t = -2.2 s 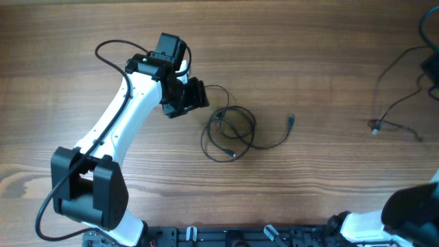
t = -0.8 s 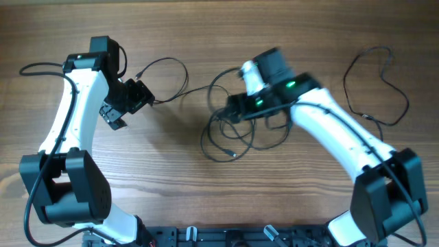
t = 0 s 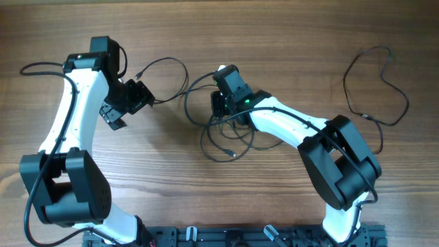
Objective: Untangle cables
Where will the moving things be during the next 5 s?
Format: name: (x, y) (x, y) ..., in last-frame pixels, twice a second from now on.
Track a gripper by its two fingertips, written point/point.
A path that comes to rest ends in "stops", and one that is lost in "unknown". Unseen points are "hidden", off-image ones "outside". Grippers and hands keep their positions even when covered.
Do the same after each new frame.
long black cable: (218, 110) (218, 69) (241, 58) (245, 58) (243, 55) (241, 53) (254, 47) (300, 40) (356, 44) (407, 44) (393, 22)
thick black USB cable: (227, 135) (225, 112) (236, 95) (240, 103) (242, 103) stops
robot's left gripper: (128, 124)/(151, 106) (127, 124)/(151, 106) (174, 105)/(197, 93) (221, 110)/(248, 113) (240, 104)/(269, 111) (249, 112)/(276, 117) (228, 116)/(254, 122) (196, 106)/(225, 104) (196, 109)/(224, 106) stops
robot's right gripper: (215, 100)/(223, 99) (237, 13)/(238, 13) (255, 1)/(255, 1) (259, 3)/(259, 3) outside outside outside (365, 2)/(365, 2) outside outside outside

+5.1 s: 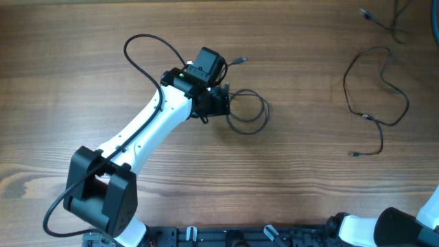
long black cable: (391, 19) (361, 39) (394, 51) (395, 77) (391, 85) (393, 93) (395, 95) stops
thick black USB cable: (244, 104) (244, 104) (244, 104) (244, 104) (244, 104) (244, 104) (244, 104) (244, 104) (244, 104) (246, 72) (249, 53)
robot's left gripper: (195, 110)/(224, 107) (195, 111)/(223, 108) (194, 111)/(223, 108) (195, 112)/(224, 109) (196, 112)/(224, 109) (196, 112)/(225, 109) (174, 113)/(203, 104) (140, 121)/(169, 103) stops
robot's right gripper: outside outside outside outside (431, 47)/outside (406, 71)/(433, 97) (322, 63)/(349, 75) (250, 98)/(275, 88) (257, 108)/(271, 106) (263, 94)/(264, 94) (277, 21)/(277, 21)

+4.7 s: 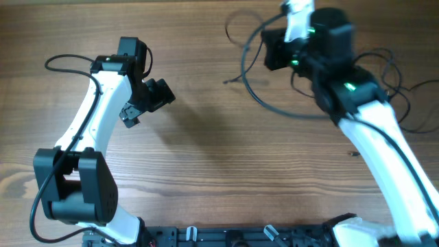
thick black USB cable: (247, 51) (251, 54) (247, 63) (243, 69) (240, 69) (251, 73) (285, 85) (347, 75) (368, 68) (362, 71) (362, 72)
robot's left gripper: (140, 121)/(169, 103) (142, 121)/(170, 103) (201, 111)/(225, 109) (222, 119)/(244, 122) (233, 118)/(250, 121) (224, 124)/(227, 125) (216, 123)/(221, 124) (188, 115)/(196, 114) (181, 115)/(197, 112) (180, 117)/(197, 114) (177, 117)/(200, 113)
robot's right gripper: (263, 33)/(264, 32) (273, 26)/(273, 26) (255, 33)/(256, 33) (258, 42)/(258, 42) (252, 28)/(252, 28) (276, 42)/(276, 42) (328, 63)/(328, 63) outside (378, 69)/(378, 69) (418, 69)/outside (388, 70)/(409, 90)

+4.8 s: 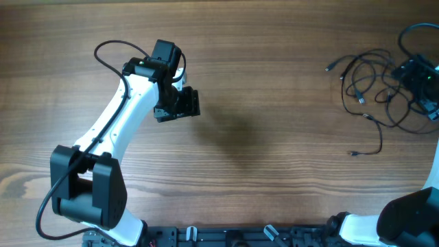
robot's left gripper: (178, 117)/(199, 113) (177, 117)/(200, 113) (177, 117)/(200, 112) (176, 116)/(202, 111) (175, 114)/(204, 109) (140, 119)/(171, 105) (132, 148)/(164, 134) (133, 142)/(167, 132) (125, 156)/(159, 147) (125, 162)/(159, 152) (125, 162)/(159, 152)
robot's right gripper: (396, 72)/(422, 101) (409, 47)/(411, 49) (370, 118)/(371, 119) (352, 116)/(361, 124) (361, 61)/(377, 70) (318, 66)/(352, 72) (306, 115)/(339, 121) (320, 129)/(358, 130) (320, 130)/(358, 131) (325, 134)/(366, 132) (321, 126)/(364, 114)

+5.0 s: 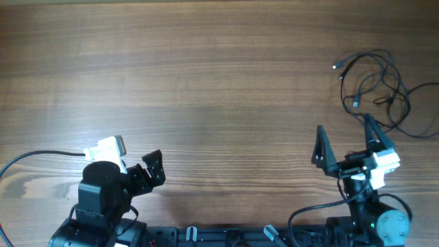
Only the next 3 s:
robot's left gripper: (125, 162)/(159, 152) (125, 162)/(159, 152) (125, 162)/(159, 152) (125, 162)/(159, 152) (119, 133)/(151, 126) (106, 120)/(145, 123) (117, 132)/(152, 131)
robot's right gripper: (321, 126)/(364, 114) (309, 127)/(347, 121) stops

